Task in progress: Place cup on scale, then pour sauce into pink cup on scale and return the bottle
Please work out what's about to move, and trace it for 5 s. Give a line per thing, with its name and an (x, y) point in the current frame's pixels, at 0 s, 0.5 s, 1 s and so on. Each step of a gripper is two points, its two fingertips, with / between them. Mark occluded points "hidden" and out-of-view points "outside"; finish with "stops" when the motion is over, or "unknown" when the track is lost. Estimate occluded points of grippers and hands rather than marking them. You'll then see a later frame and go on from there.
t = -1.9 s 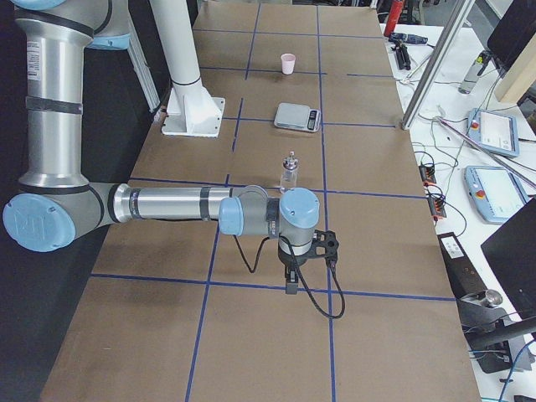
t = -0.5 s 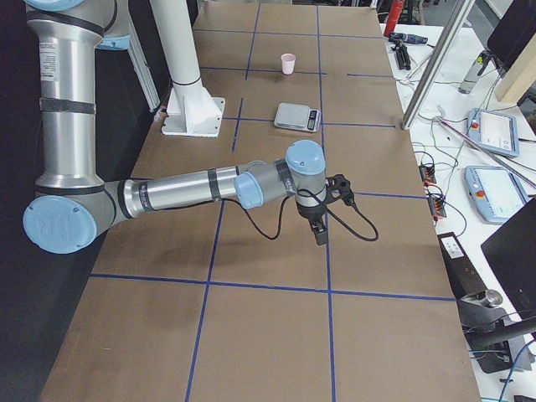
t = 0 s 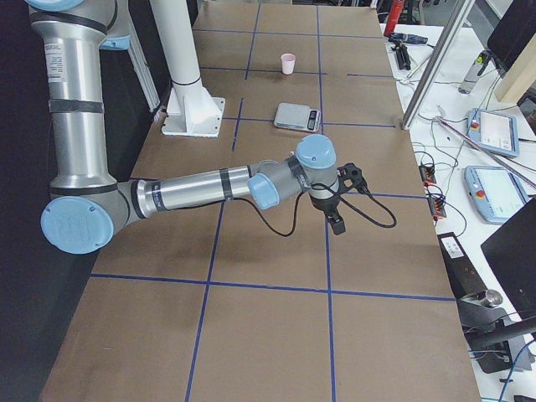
pink cup: (288, 64) (288, 64) (288, 64) (288, 64) (288, 64) (291, 68) (297, 76) (302, 83) (300, 94) (298, 103) (295, 105)
robot's left gripper: outside (315, 9)/(309, 14) (302, 38)/(301, 43) (291, 51)/(290, 56) (288, 55)/(287, 58) (287, 56)/(287, 56) (292, 60)/(292, 61) (302, 77)/(302, 78) (299, 93)/(299, 93) (296, 95)/(296, 96) (294, 97)/(294, 98)

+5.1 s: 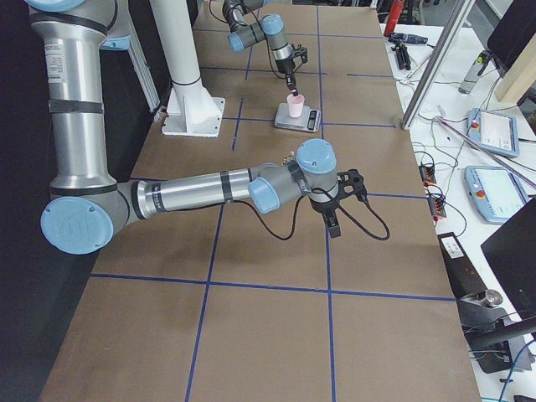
robot's left gripper: (294, 97)/(294, 98) (294, 94)/(293, 99) (300, 69)/(295, 78) (323, 29)/(315, 40) outside outside stops
robot's right gripper: (325, 208)/(334, 233) (325, 208)/(334, 233) (327, 191)/(334, 217) (316, 148)/(319, 172) (301, 123)/(303, 145) (292, 126)/(293, 145) (282, 139)/(283, 158) (281, 157)/(282, 176) (282, 165)/(284, 183) (281, 171)/(284, 188) (282, 167)/(286, 183)

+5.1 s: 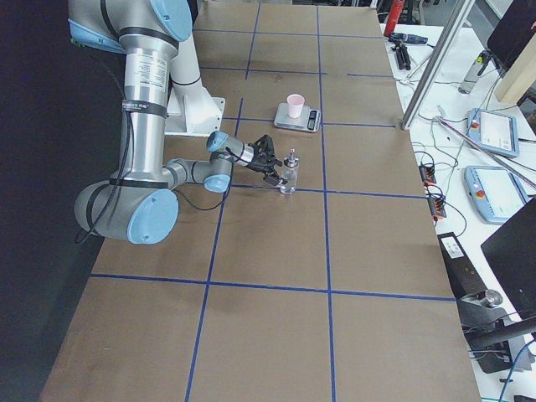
clear glass sauce bottle: (289, 173) (289, 174) (289, 174) (290, 174) (290, 174) (291, 172) (295, 165) (299, 159) (304, 148) (308, 134) (313, 120)
robot's right gripper: (283, 166)/(286, 182) (285, 166)/(288, 182) (286, 168)/(289, 184) (287, 169)/(290, 185) (289, 169)/(292, 185) (292, 166)/(295, 182) (296, 167)/(298, 179) (302, 158)/(305, 169) (309, 144)/(312, 155) (318, 137)/(322, 146) (317, 123)/(323, 122)

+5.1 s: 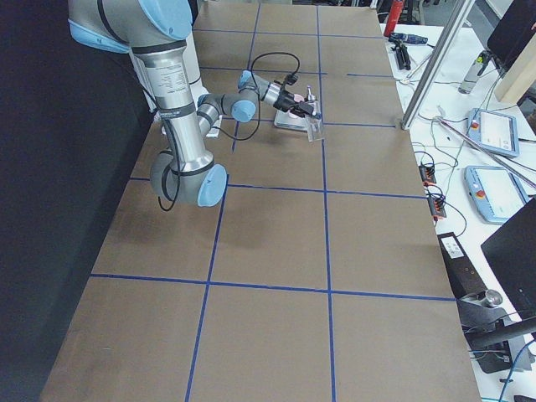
robot's right gripper: (316, 121)/(321, 120) (307, 117)/(311, 110) (308, 122)/(311, 113) (311, 122)/(314, 111) (312, 119)/(315, 108) (312, 118)/(315, 105) stops

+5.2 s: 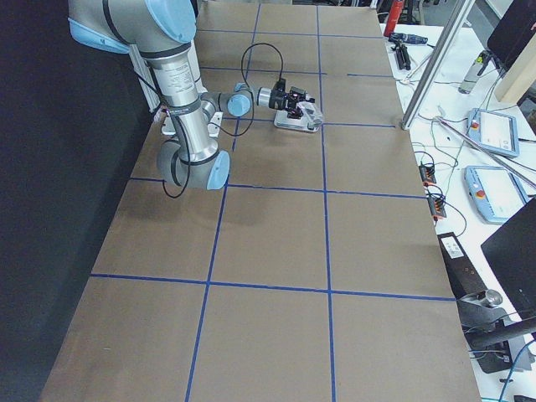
clear glass sauce bottle: (311, 114) (309, 112) (308, 111) (307, 109) (305, 116) (302, 128) (301, 134) (300, 140) (298, 148) (295, 157) (294, 161)
robot's right gripper: (313, 114)/(315, 103) (312, 112)/(315, 103) (309, 111)/(313, 109) (310, 109)/(313, 113) (310, 110)/(313, 118) (306, 126)/(307, 135) (305, 131)/(307, 141) (304, 138)/(305, 148) (304, 148)/(303, 160) (302, 156)/(301, 167) (300, 156)/(299, 168)

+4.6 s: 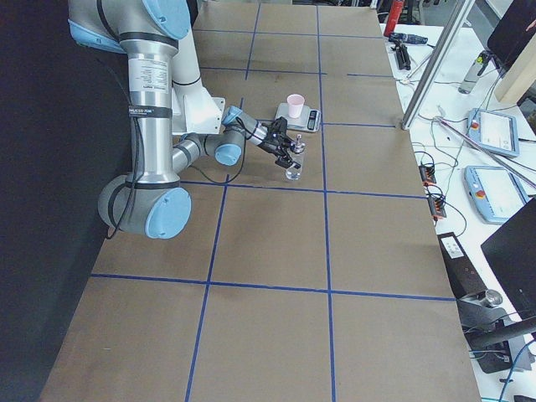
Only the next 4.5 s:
robot's right gripper: (301, 156)/(300, 167) (299, 157)/(298, 168) (299, 160)/(298, 172) (299, 162)/(298, 174) (299, 161)/(297, 174) (297, 158)/(295, 174) (290, 157)/(289, 172) (281, 164)/(279, 180) (277, 178)/(276, 192) (292, 193)/(292, 205)

